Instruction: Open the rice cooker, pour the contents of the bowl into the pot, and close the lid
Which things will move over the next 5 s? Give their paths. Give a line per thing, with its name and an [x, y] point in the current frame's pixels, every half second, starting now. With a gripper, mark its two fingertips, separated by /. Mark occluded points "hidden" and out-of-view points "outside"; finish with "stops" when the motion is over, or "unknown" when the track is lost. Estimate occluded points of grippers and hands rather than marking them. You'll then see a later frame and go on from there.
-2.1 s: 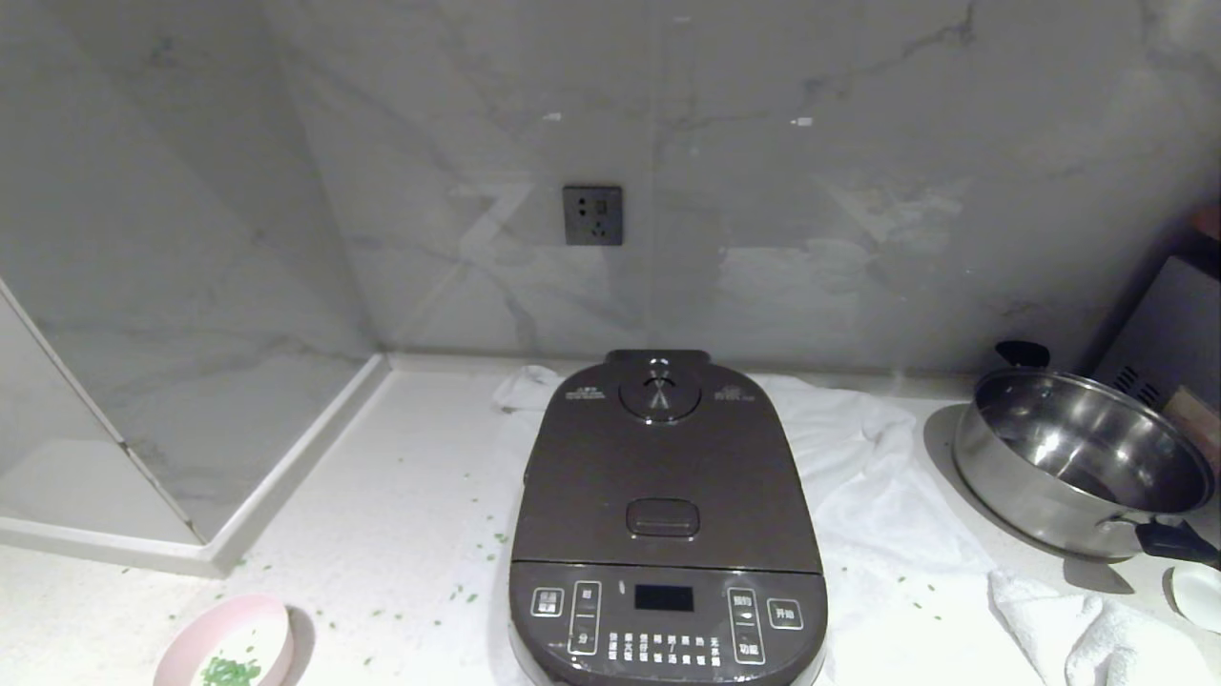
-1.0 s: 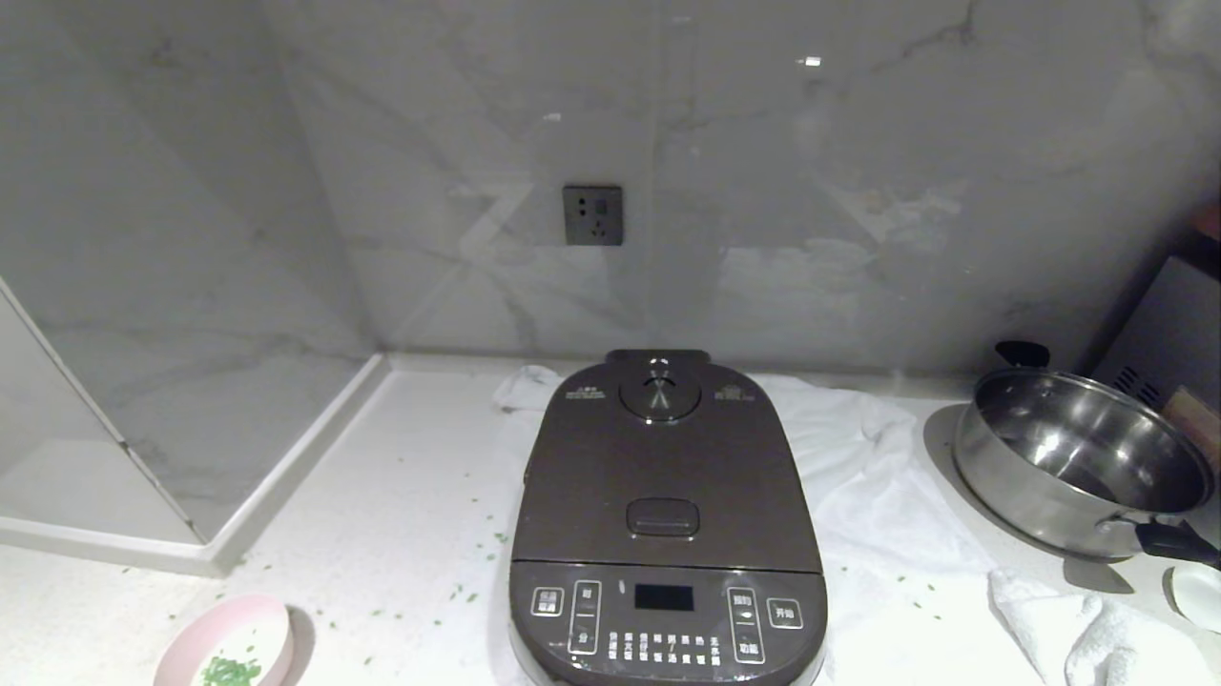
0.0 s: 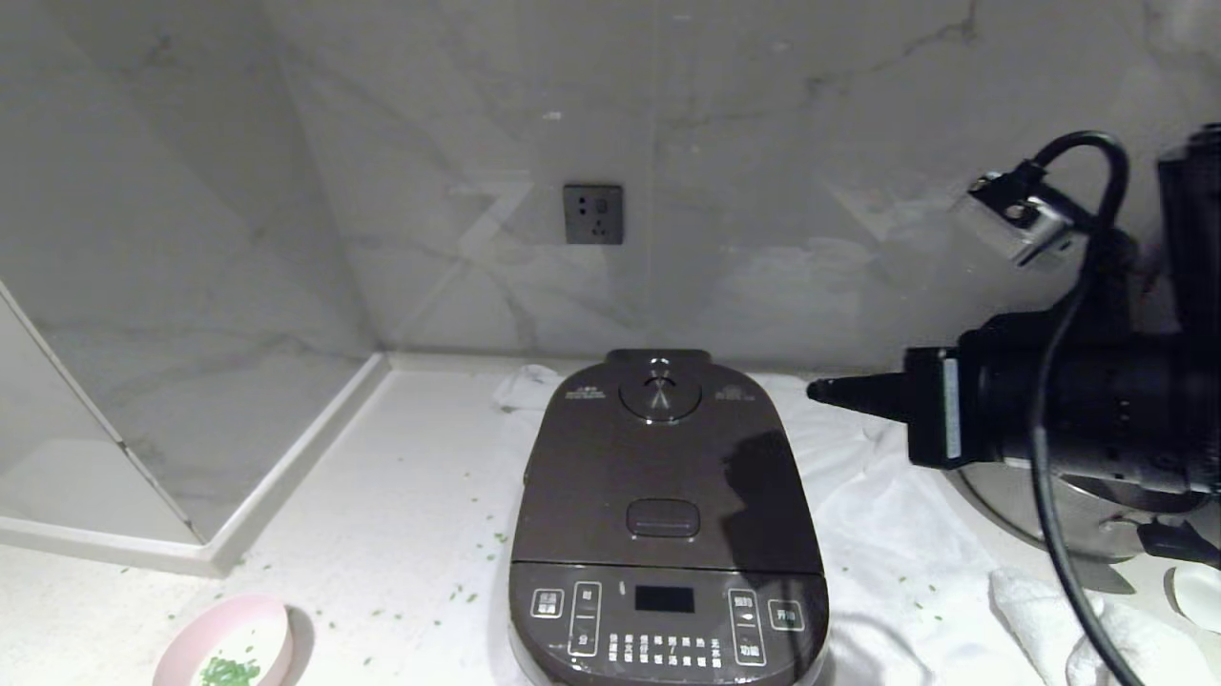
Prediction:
rice cooker lid: [664, 463] [664, 463] [664, 463] [664, 463] [664, 463] [664, 461] [666, 425] [668, 384] [668, 290] stops
robot's right gripper: [827, 392]/[828, 392] [712, 463]/[713, 463] [681, 486]/[683, 486] [677, 501]/[679, 501] [668, 514]/[669, 514] [668, 524]/[670, 524] [673, 506]/[674, 506] [680, 371]/[682, 371] [735, 243]/[736, 244] [937, 185]/[939, 185] outside

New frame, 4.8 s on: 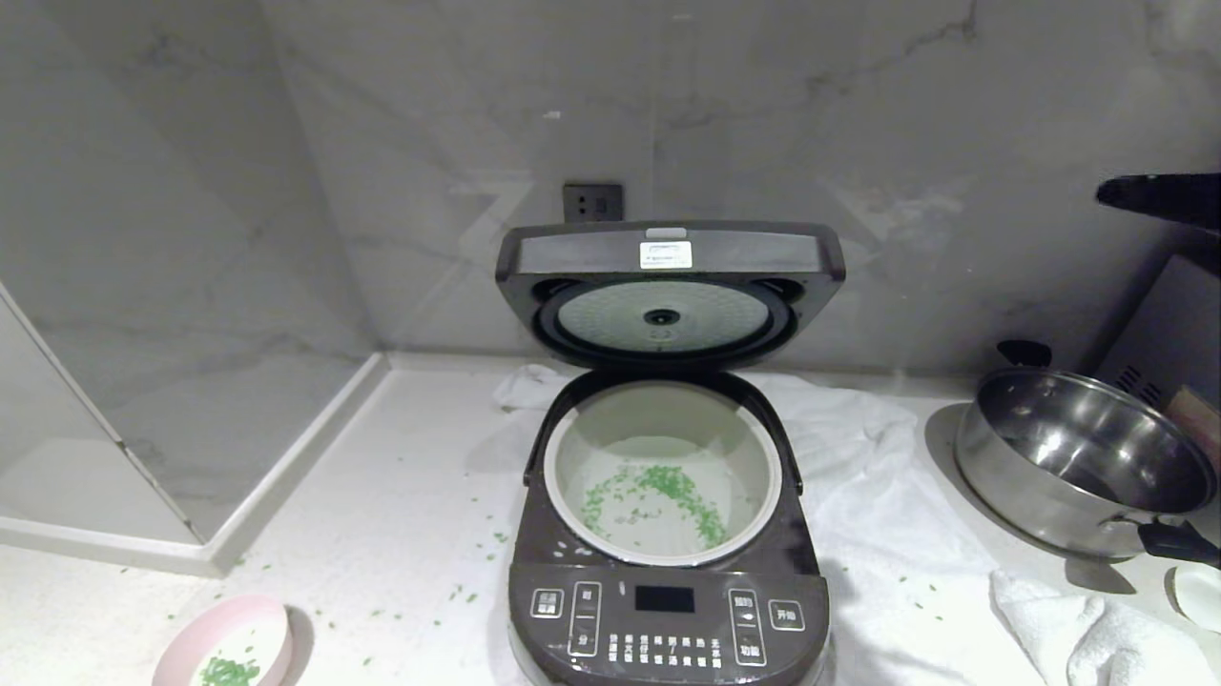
rice cooker lid: [668, 293] [668, 293] [668, 293] [668, 293] [668, 293] [668, 293] [666, 289] [650, 258] [643, 242] [729, 244] [918, 262]
pink bowl with green bits: [225, 652] [225, 652] [225, 652] [225, 652] [225, 652] [225, 652] [231, 643] [272, 574] [291, 540] [364, 513] [505, 484]
robot's right gripper: [1105, 195]/[1107, 195] outside outside outside outside outside outside outside outside stops

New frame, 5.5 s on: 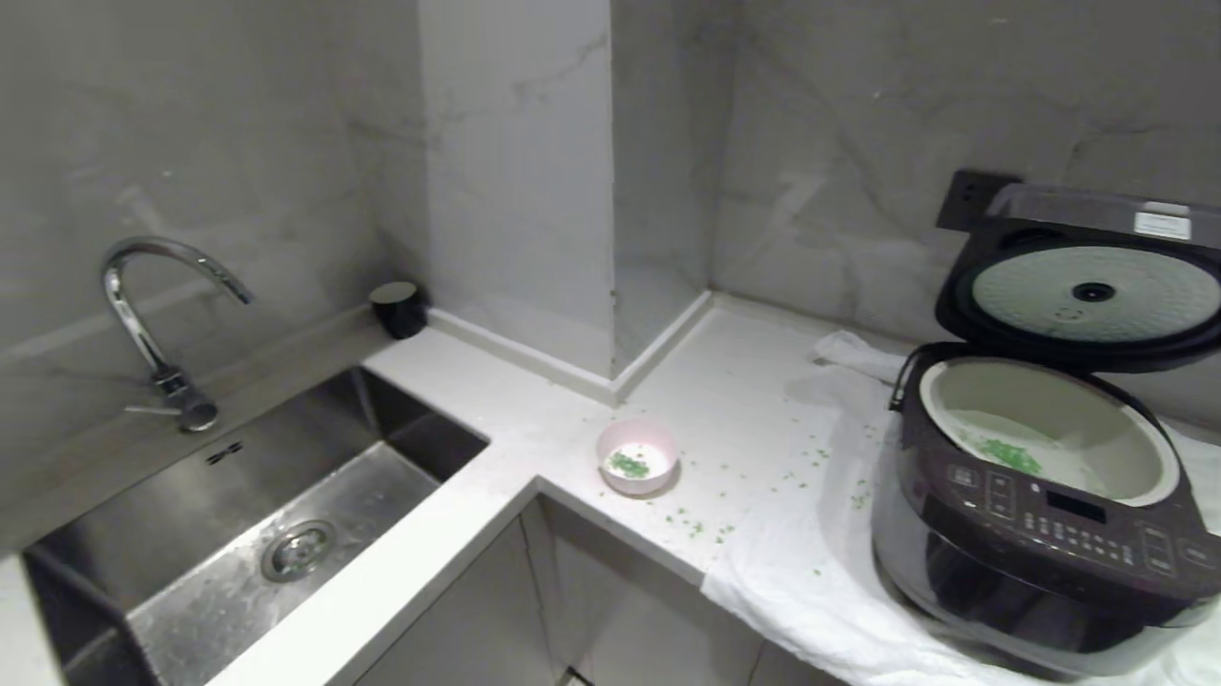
rice cooker lid: [1093, 278] [1159, 311] [1175, 340] [1184, 360] stops
pink bowl with green bits: [637, 457] [710, 460] [728, 487] [735, 509] stops
robot's right gripper: outside outside outside outside outside outside [997, 454]/[999, 454] [880, 483]/[881, 483] [840, 494]/[854, 495] [803, 516]/[854, 517] [770, 516]/[831, 517]

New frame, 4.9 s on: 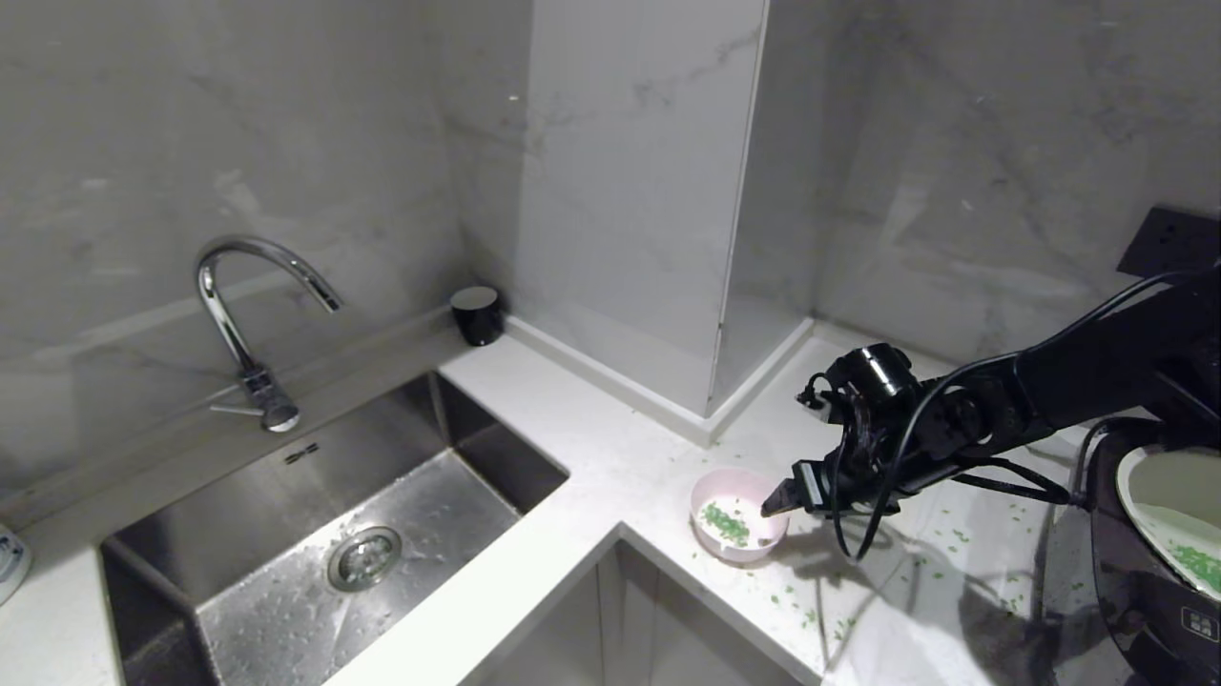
pink bowl with green bits: [736, 514] [737, 515] [738, 516] [715, 498] [691, 479] [668, 461] [646, 462] [624, 463] stops
robot's right gripper: [776, 519]/[835, 519] [762, 511]/[826, 511] [781, 518]/[802, 517] [779, 509]/[780, 509] [761, 474]/[762, 474] [712, 454]/[714, 454] [670, 449]/[672, 449] [658, 450]/[659, 450] [649, 455]/[674, 455] [645, 423]/[695, 426] [665, 389]/[732, 397]

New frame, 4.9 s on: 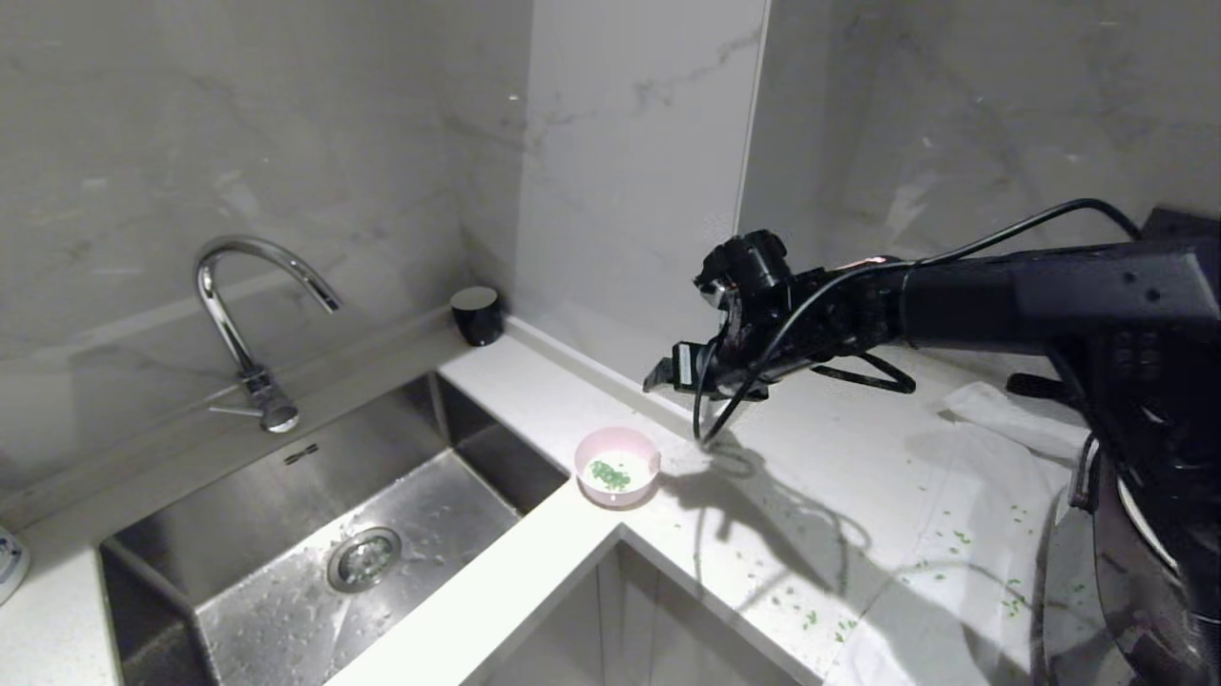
robot's right gripper: [655, 393]/[718, 400] [703, 395]/[781, 404] [805, 411]/[894, 425] [967, 438]/[1017, 448] outside outside outside outside outside stops

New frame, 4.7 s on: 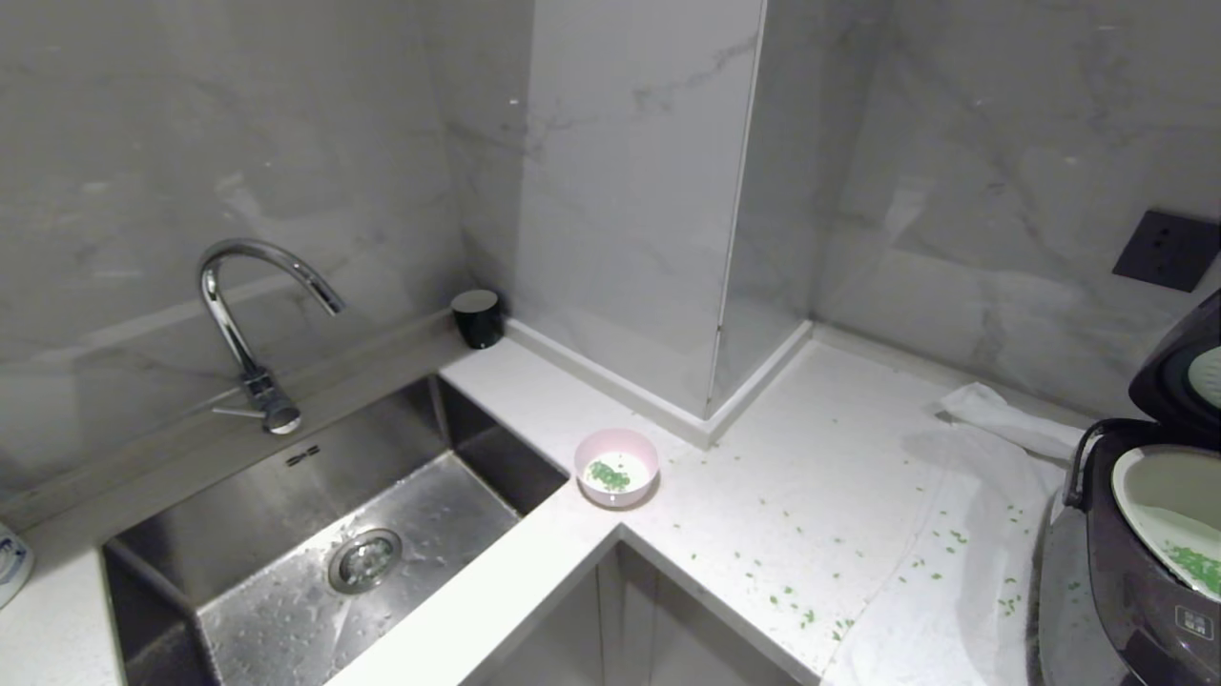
robot's left gripper: outside outside outside outside [92, 427]/[100, 426] [208, 390]/[214, 389] [254, 385]/[260, 384] [203, 408]/[208, 406] [192, 416]/[222, 405] [201, 441]/[262, 406] [199, 436]/[264, 390]

